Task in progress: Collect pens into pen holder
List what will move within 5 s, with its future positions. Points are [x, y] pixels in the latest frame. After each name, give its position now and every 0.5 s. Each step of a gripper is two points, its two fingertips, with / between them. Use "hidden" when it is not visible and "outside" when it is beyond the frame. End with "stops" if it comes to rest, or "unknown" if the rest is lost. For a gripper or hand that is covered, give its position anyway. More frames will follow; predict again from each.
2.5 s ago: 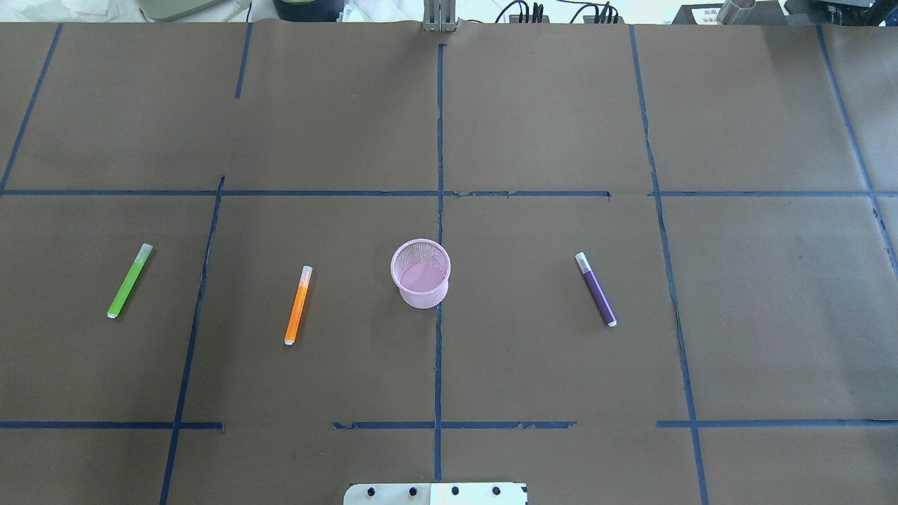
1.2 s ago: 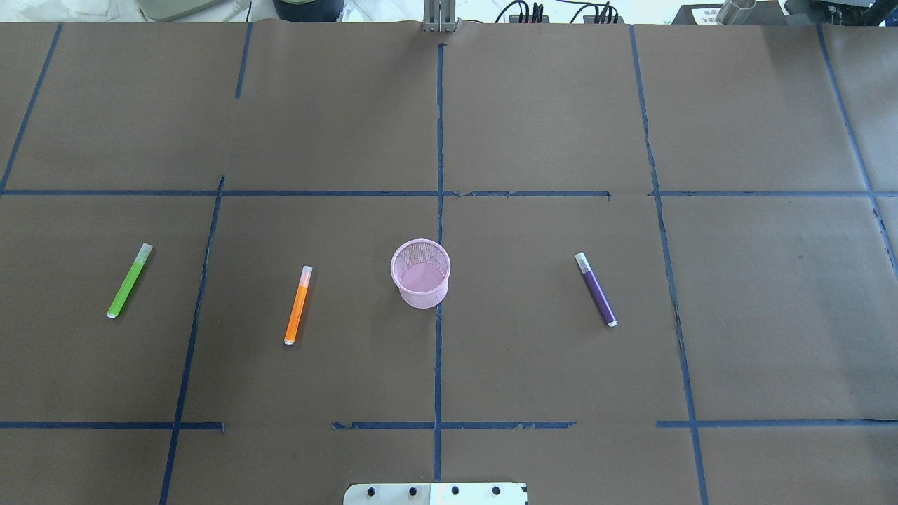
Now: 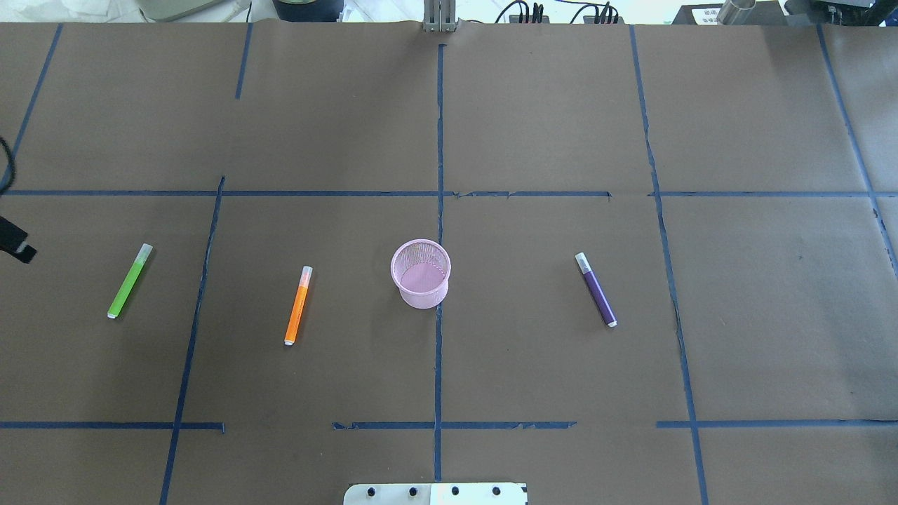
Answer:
green pen: [129, 281] [129, 281] [129, 281] [129, 281] [128, 280] [141, 269] [190, 234] [304, 215] [397, 219] [421, 237] [421, 263]
robot's left gripper: outside/[29, 259] [85, 248]/[132, 264] [110, 259]/[150, 274] [119, 268]/[144, 277] [125, 272]/[142, 278] [144, 264]/[152, 267] [212, 215]/[220, 220] [324, 202]/[334, 207] [396, 200]/[407, 204] [421, 223]/[431, 228] [408, 228]/[442, 244]

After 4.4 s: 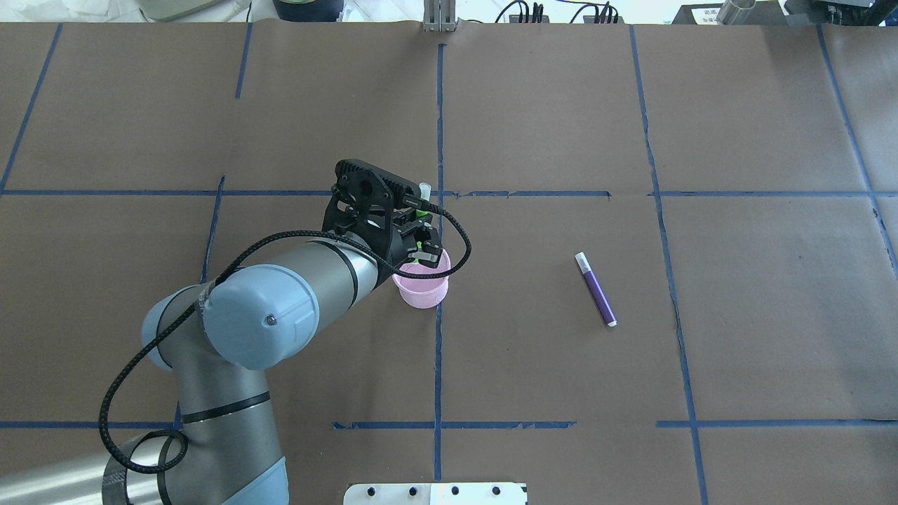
green pen: [421, 229] [421, 262] stops
robot's left gripper: [419, 218]/[429, 223] [412, 228]/[439, 241] [393, 222]/[446, 247] [345, 227]/[394, 249] [321, 231]/[370, 251] [315, 233]/[365, 253] [311, 234]/[360, 254] [307, 235]/[356, 255] stops
robot's right gripper: outside outside outside outside outside outside outside outside outside outside [890, 233]/outside

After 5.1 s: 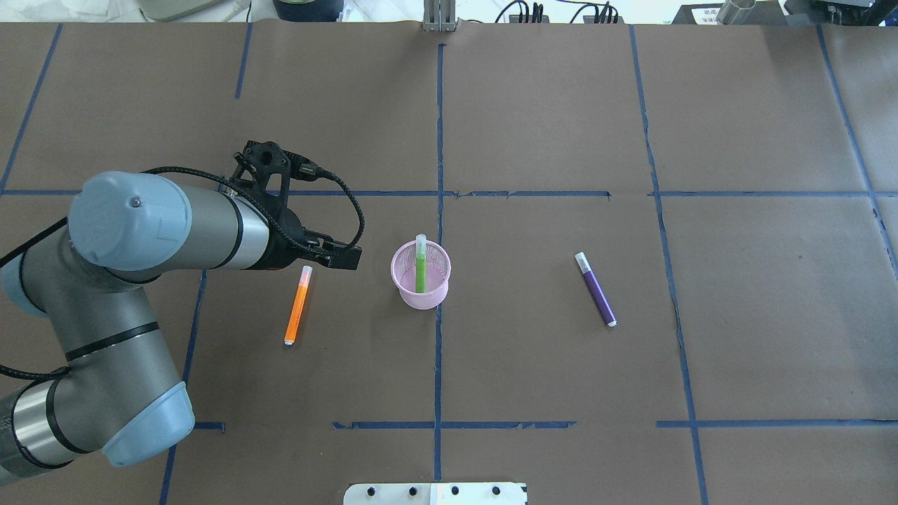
yellow pen: hidden [823, 233] [627, 210] [468, 227] [443, 235] [436, 243] hidden [422, 264] stops
robot's left gripper: [300, 232]/[351, 251] [252, 227]/[302, 240] [211, 224]/[261, 235] [153, 212]/[205, 231] [166, 225]/[217, 246] [225, 251]/[274, 268] [253, 273]/[302, 286] [267, 282]/[309, 292] [281, 282]/[315, 290] [289, 285]/[310, 290] [290, 289]/[310, 294]
robot's right gripper: [876, 228]/[885, 226] [714, 198]/[724, 197] [535, 195]/[546, 195] [460, 208]/[472, 207] [437, 218]/[449, 217] [427, 220]/[450, 220] [397, 213]/[461, 212] [481, 198]/[538, 201] [578, 176]/[633, 185] [607, 179]/[662, 186] [614, 181]/[668, 188]

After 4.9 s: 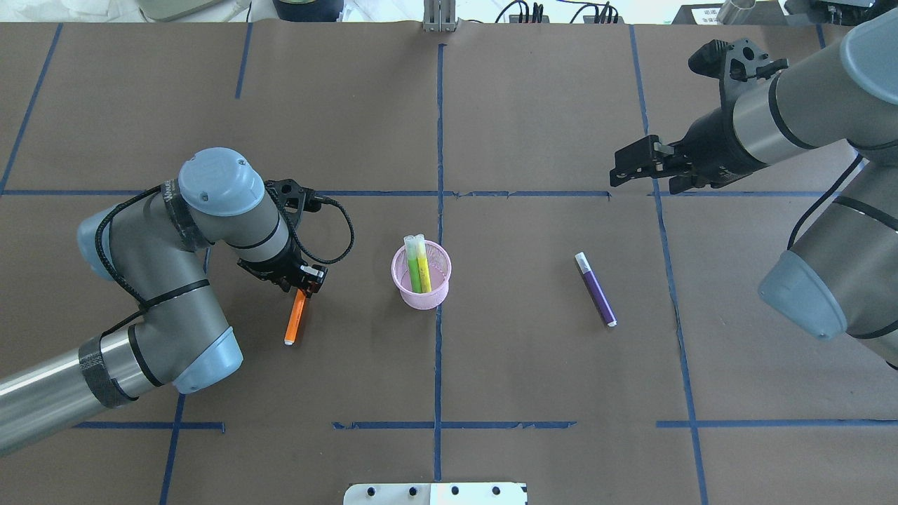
orange pen: [297, 306] [293, 306] [318, 266] [364, 224] [406, 204] [411, 239] [421, 265] stops
robot's left gripper: [289, 288]/[310, 293] [296, 292]/[304, 294] [315, 263]/[324, 266] [363, 192]/[373, 194] [406, 187]/[416, 188] [402, 218]/[412, 219] [404, 225]/[427, 228] [372, 205]/[416, 213] [335, 201]/[377, 209] stops
robot's right gripper: [613, 180]/[668, 187] [626, 186]/[680, 192] [655, 209]/[708, 213] [641, 242]/[694, 243] [632, 251]/[685, 250] [630, 254]/[683, 253] [626, 257]/[678, 256] [581, 270]/[632, 268] [571, 283]/[618, 280] [572, 290]/[614, 283] [588, 289]/[601, 287]

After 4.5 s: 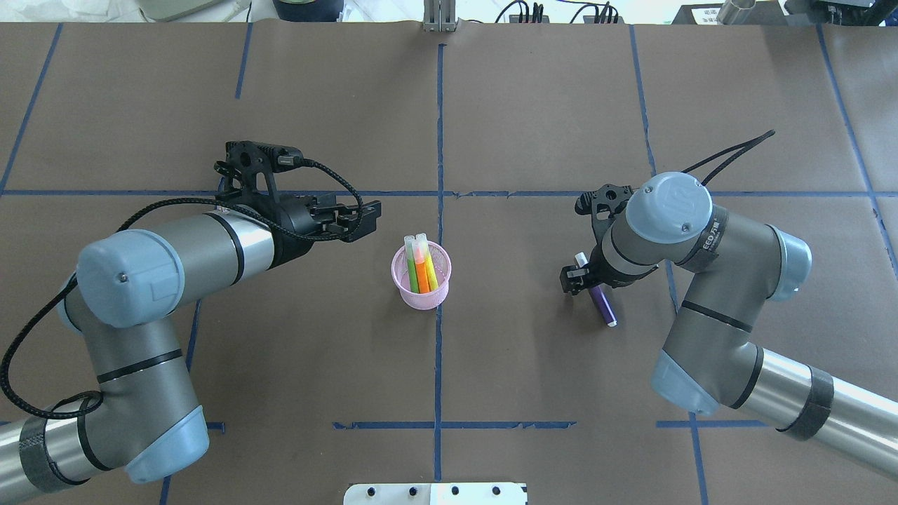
purple pen: [595, 289] [595, 278] [596, 267] [571, 243] [494, 206] [455, 221] [443, 238] [445, 233] [441, 234] [440, 245] [439, 256]
robot's left gripper: [336, 199]/[378, 207] [336, 199]/[378, 207] [337, 197]/[378, 205] [332, 198]/[373, 207] [279, 207]/[319, 219] [236, 196]/[278, 210] [232, 194]/[275, 209] [231, 194]/[275, 209] [231, 194]/[275, 209] [229, 195]/[273, 210] [184, 193]/[230, 212]
robot's right gripper: [573, 290]/[613, 283] [589, 290]/[601, 287] [590, 272]/[600, 270] [569, 240]/[579, 240] [484, 201]/[495, 203] [441, 218]/[452, 220] [439, 238]/[450, 240] [442, 232]/[453, 233] [437, 231]/[448, 232] [421, 231]/[458, 233] [438, 218]/[499, 218]

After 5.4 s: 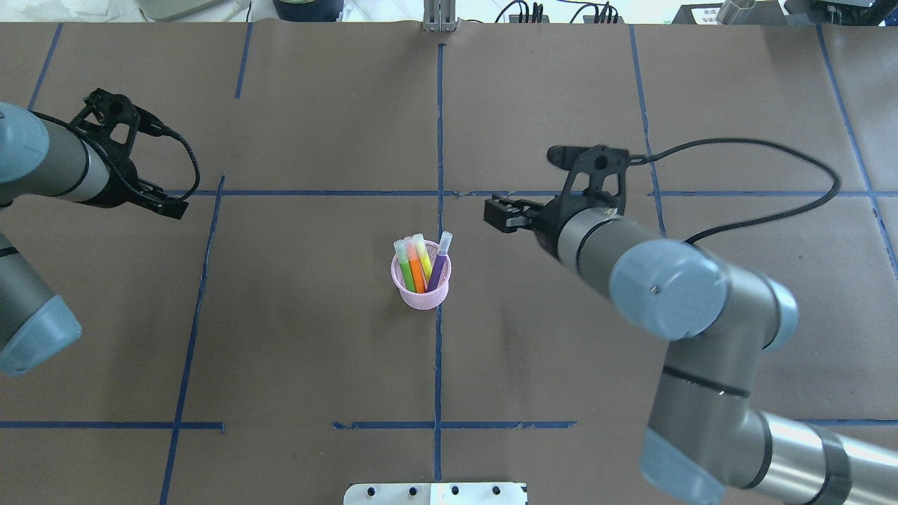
robot's left gripper: [110, 176]/[160, 201] outside/[36, 175] outside outside outside outside outside outside outside outside outside
robot's right gripper: [524, 191]/[580, 192] [692, 154]/[745, 148] [858, 133]/outside outside outside outside outside outside outside outside outside

